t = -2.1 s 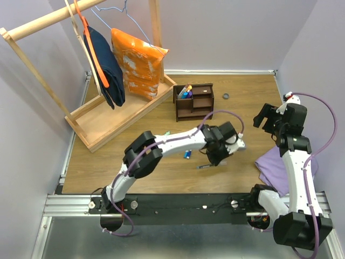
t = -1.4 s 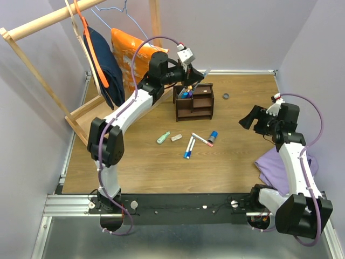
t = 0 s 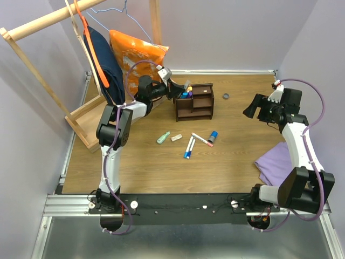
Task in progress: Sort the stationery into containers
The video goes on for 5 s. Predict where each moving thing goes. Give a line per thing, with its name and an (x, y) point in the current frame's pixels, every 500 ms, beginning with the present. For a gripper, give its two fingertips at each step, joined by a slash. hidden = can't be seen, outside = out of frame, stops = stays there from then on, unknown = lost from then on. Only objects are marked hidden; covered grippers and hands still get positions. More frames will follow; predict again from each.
robot's left gripper: (184, 88)/(184, 88) (184, 76)/(186, 80) (210, 110)/(212, 117) (193, 133)/(196, 137) (187, 139)/(191, 143) (189, 139)/(193, 142) (192, 142)/(196, 146) (198, 143)/(202, 147) (199, 144)/(202, 148) (198, 144)/(200, 147) (197, 143)/(199, 146)
robot's right gripper: (244, 112)/(258, 115) (244, 111)/(258, 115) (244, 117)/(258, 121) (243, 123)/(257, 127) (242, 124)/(256, 128) (239, 127)/(252, 132) (235, 127)/(247, 132) stops

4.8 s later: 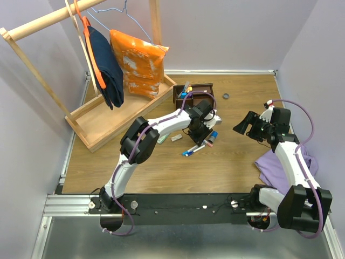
white marker with light blue cap: (192, 149) (190, 146) (188, 97) (189, 77) (187, 79) (184, 82) (185, 86) (185, 89) stops
robot's left gripper: (197, 143)/(200, 146) (198, 144)/(198, 144) (200, 89)/(200, 89) (193, 69)/(193, 69) (188, 70)/(188, 70) (183, 75)/(183, 75) (183, 85)/(183, 85) (181, 82)/(183, 84) (200, 108)/(200, 117) (197, 141)/(199, 147) (200, 133)/(200, 140)
robot's right gripper: (234, 128)/(246, 133) (234, 128)/(246, 133) (235, 128)/(247, 132) (239, 123)/(252, 127) (241, 122)/(255, 126) (241, 124)/(255, 127) (241, 124)/(254, 128) (241, 123)/(255, 126) (241, 127)/(255, 130) stops

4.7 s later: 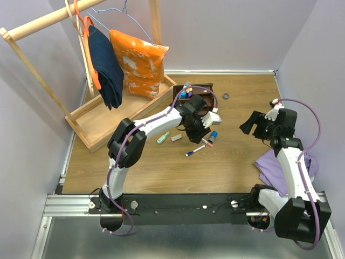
robot's left gripper: (197, 137)/(199, 143) (202, 133)/(201, 140) (193, 126)/(197, 128) (193, 134)/(200, 136) (172, 133)/(179, 137) (175, 137)/(178, 146) (208, 127)/(206, 134) (209, 141)/(206, 146) (209, 142)/(207, 146) (209, 141)/(207, 145) (207, 143)/(205, 146)
robot's right gripper: (241, 126)/(255, 130) (241, 126)/(254, 130) (240, 127)/(254, 131) (235, 125)/(247, 127) (206, 129)/(214, 122) (201, 132)/(208, 124) (241, 112)/(253, 111) (245, 113)/(258, 114) (243, 114)/(255, 115) (243, 116)/(255, 117) (244, 116)/(256, 118)

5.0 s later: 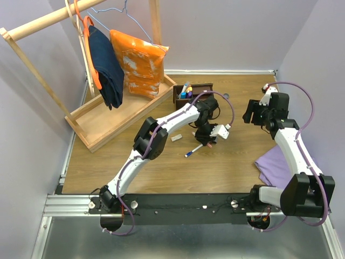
white marker with pink cap: (202, 140) (203, 136) (201, 128) (189, 93) (188, 80) (184, 82) (184, 86) (183, 90) (180, 90) stops
robot's left gripper: (207, 143)/(205, 146) (206, 145)/(206, 146) (210, 128)/(210, 129) (194, 86)/(194, 87) (189, 70)/(189, 71) (186, 75)/(186, 75) (185, 83)/(186, 84) (184, 77)/(185, 82) (188, 102)/(190, 108) (182, 142)/(183, 149) (163, 129)/(167, 137)
robot's right gripper: (244, 116)/(256, 118) (245, 116)/(257, 117) (248, 114)/(260, 115) (251, 112)/(263, 114) (253, 111)/(264, 113) (252, 111)/(264, 113) (252, 112)/(263, 114) (253, 112)/(265, 114) (251, 116)/(263, 118) (242, 127)/(253, 126) (205, 153)/(206, 140)

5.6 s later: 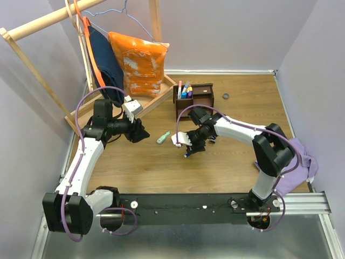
white marker with dark blue cap: (194, 151) (194, 151) (193, 151) (180, 93) stops
navy garment on orange hanger: (105, 66) (105, 66) (105, 64) (102, 61) (98, 58) (92, 56) (87, 54) (92, 56) (99, 60) stops
robot's left gripper: (145, 128)/(150, 134) (146, 129)/(151, 135) (147, 129)/(151, 135) (149, 127)/(153, 133) (150, 123)/(154, 128) (150, 120)/(154, 125) (150, 121)/(155, 125) (151, 120)/(155, 125) (153, 124)/(157, 130) (152, 127)/(157, 133) (151, 128)/(156, 134)
robot's right gripper: (192, 153)/(188, 144) (188, 158)/(185, 152) (185, 154)/(184, 153) (172, 87)/(173, 86) (169, 81)/(170, 80) (172, 80)/(172, 79) (173, 86)/(173, 85) (175, 83)/(180, 77) (199, 91)/(209, 89) (210, 118)/(221, 123) (210, 129)/(219, 133)

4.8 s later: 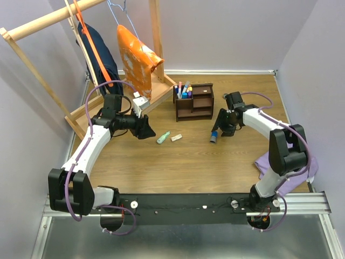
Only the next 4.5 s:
blue and grey glue stick: (213, 137) (213, 137) (213, 137) (213, 137) (213, 137) (216, 128) (224, 106) (225, 94) stops
navy garment on orange hanger: (99, 60) (98, 60) (95, 56) (95, 56) (96, 57) (94, 55) (92, 53) (93, 55) (102, 61) (95, 66)
robot's left gripper: (151, 128)/(156, 134) (151, 129)/(156, 134) (152, 128)/(156, 134) (152, 128)/(157, 134) (152, 128)/(156, 134) (152, 128)/(157, 133) (153, 126)/(157, 132) (154, 125)/(159, 131) (156, 125)/(162, 134) (160, 126)/(165, 135)
robot's right gripper: (212, 131)/(221, 135) (209, 126)/(218, 130) (212, 131)/(220, 134) (213, 131)/(219, 134) (211, 133)/(218, 135) (211, 134)/(216, 136) (222, 105)/(227, 107) (221, 82)/(226, 81) (225, 81)/(230, 80) (226, 82)/(231, 82)

